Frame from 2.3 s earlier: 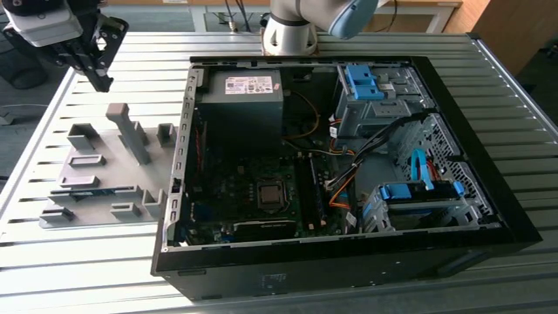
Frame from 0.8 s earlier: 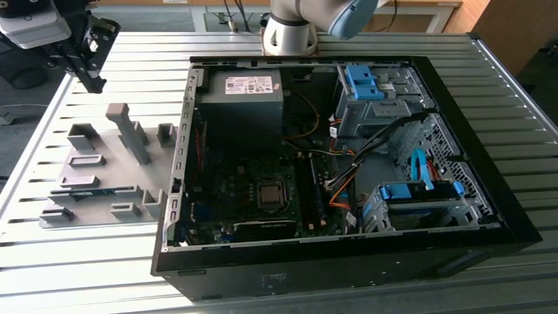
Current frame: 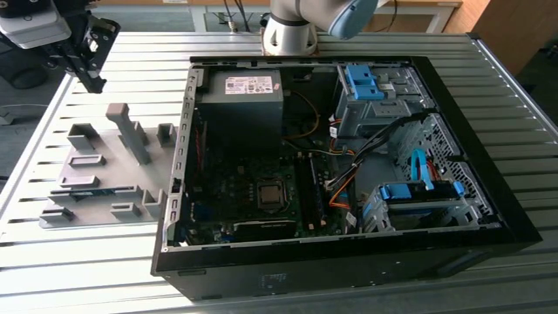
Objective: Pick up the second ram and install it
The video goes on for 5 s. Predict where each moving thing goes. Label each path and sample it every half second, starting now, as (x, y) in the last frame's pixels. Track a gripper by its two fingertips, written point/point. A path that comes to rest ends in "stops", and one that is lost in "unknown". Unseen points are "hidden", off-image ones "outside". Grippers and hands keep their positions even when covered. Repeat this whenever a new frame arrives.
gripper: (99, 91)/(99, 91) (85, 92)/(85, 92) (67, 93)/(67, 93) (63, 95)/(63, 95) (63, 95)/(62, 95) (58, 102)/(58, 102) (52, 107)/(52, 107) stops

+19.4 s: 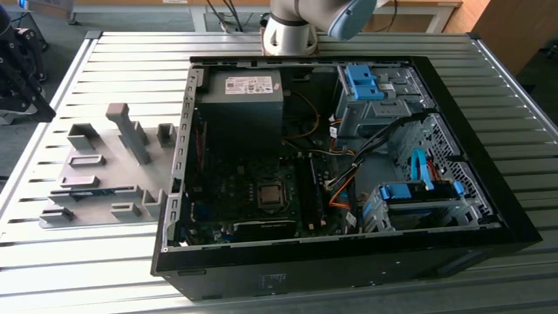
gripper: (49, 119)/(47, 123) (49, 119)/(47, 123) (49, 119)/(47, 123) (50, 117)/(46, 125) (50, 117)/(46, 125) (51, 116)/(45, 129) (52, 118)/(46, 130) (53, 120)/(47, 132) (54, 121)/(48, 134) (55, 123)/(50, 135) (58, 127)/(52, 139)

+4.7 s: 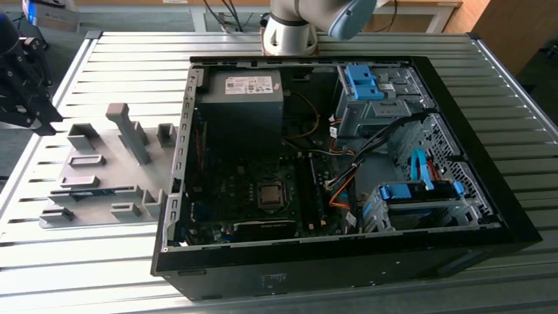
gripper: (56, 124)/(50, 136) (59, 129)/(54, 141) (63, 133)/(57, 145) (64, 135)/(57, 147) (64, 135)/(57, 147) (62, 136)/(56, 148) stops

